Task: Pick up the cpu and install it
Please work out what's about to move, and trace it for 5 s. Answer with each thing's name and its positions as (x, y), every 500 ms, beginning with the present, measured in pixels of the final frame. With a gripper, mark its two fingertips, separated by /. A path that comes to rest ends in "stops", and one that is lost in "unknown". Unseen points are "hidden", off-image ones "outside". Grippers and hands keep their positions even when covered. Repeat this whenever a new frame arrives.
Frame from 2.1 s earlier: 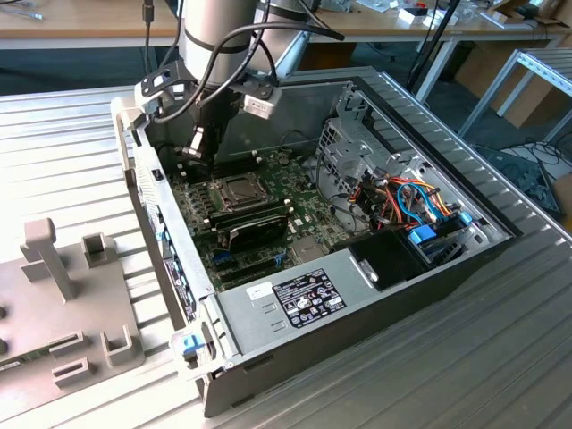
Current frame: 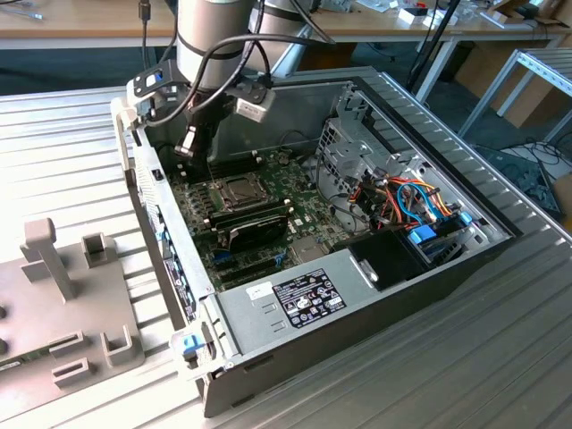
metal CPU socket lever: (209, 168) (210, 167) (211, 166) (212, 165) (214, 165) (218, 166) (222, 167) (226, 168) stops
gripper: (197, 162)/(197, 162) (195, 157)/(195, 157) (196, 157)/(196, 157) (200, 157)/(200, 157) (204, 157)/(204, 157) (209, 157)/(210, 157) (213, 157)/(213, 157) (216, 161)/(216, 160) (218, 161)/(218, 161) (221, 161)/(221, 161) (227, 160)/(227, 160)

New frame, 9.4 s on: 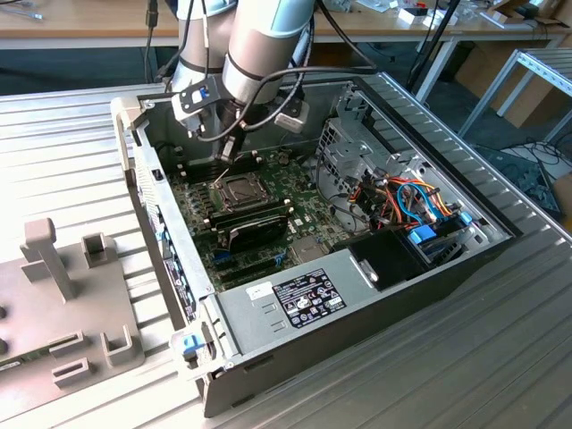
gripper: (225, 164)/(225, 164) (222, 165)/(222, 164) (220, 165)/(220, 165) (217, 165)/(217, 164) (215, 166)/(215, 165) (213, 167)/(213, 166) (211, 168)/(211, 168) stops

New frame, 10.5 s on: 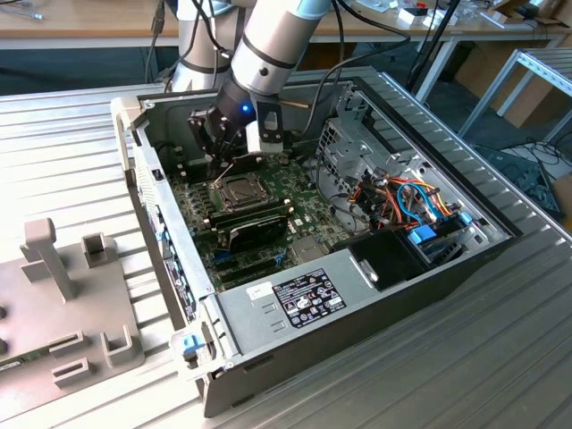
gripper: (210, 171)/(210, 171) (213, 169)/(212, 169) (219, 168)/(218, 168) (223, 167)/(223, 167) (226, 166)/(225, 166) (225, 165)/(225, 165) (227, 165)/(227, 165) stops

